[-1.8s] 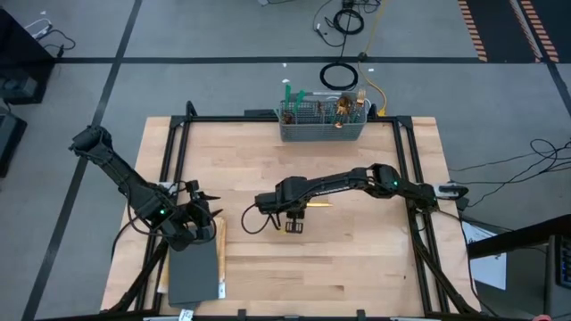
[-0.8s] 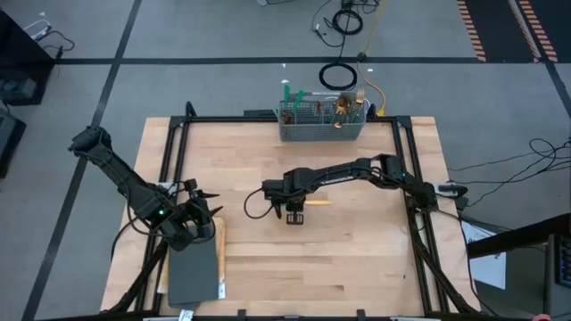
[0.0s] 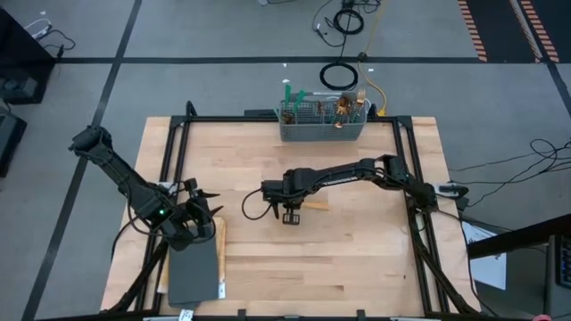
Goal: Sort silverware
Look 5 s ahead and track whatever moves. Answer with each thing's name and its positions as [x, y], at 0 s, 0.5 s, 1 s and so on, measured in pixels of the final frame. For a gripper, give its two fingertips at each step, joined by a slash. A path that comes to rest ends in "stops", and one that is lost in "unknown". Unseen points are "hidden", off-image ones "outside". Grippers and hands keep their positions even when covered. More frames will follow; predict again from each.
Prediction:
green-handled gold knife: [301, 202] [293, 182] [284, 141] [290, 105] [288, 105] [286, 112] [285, 112] [285, 111] [285, 105] [284, 100] [281, 105]
robot's right gripper: [289, 203]/[289, 203] [279, 181]/[279, 181] [281, 136]/[281, 136] [292, 97]/[292, 97] [289, 96]/[289, 96] [286, 105]/[291, 98] [283, 109]/[288, 103] [287, 105]/[287, 105] [285, 90]/[285, 90] [280, 83]/[280, 83] [273, 91]/[273, 91]

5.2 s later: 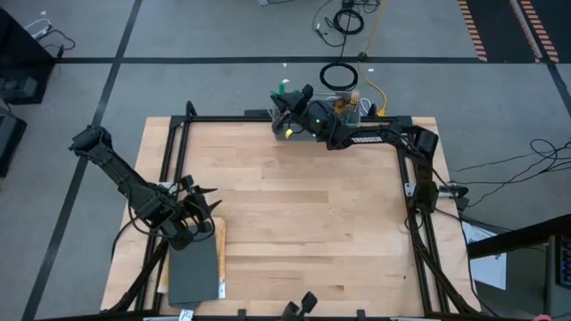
robot's left gripper: [218, 189]/[222, 200] [217, 188]/[221, 199] [217, 188]/[221, 198] [219, 184]/[225, 194] [196, 186]/[194, 201] [196, 181]/[194, 195] [211, 195]/[209, 208] [217, 200]/[215, 212] [222, 200]/[220, 211] [219, 221]/[213, 232] [225, 202]/[222, 214]
robot's right gripper: [272, 93]/[272, 93] [278, 102]/[278, 102] [276, 103]/[280, 100] [282, 118]/[285, 109] [364, 157]/[364, 146] [386, 172]/[384, 163] [370, 187]/[368, 178] [362, 195]/[360, 186] [360, 198]/[358, 189] stops

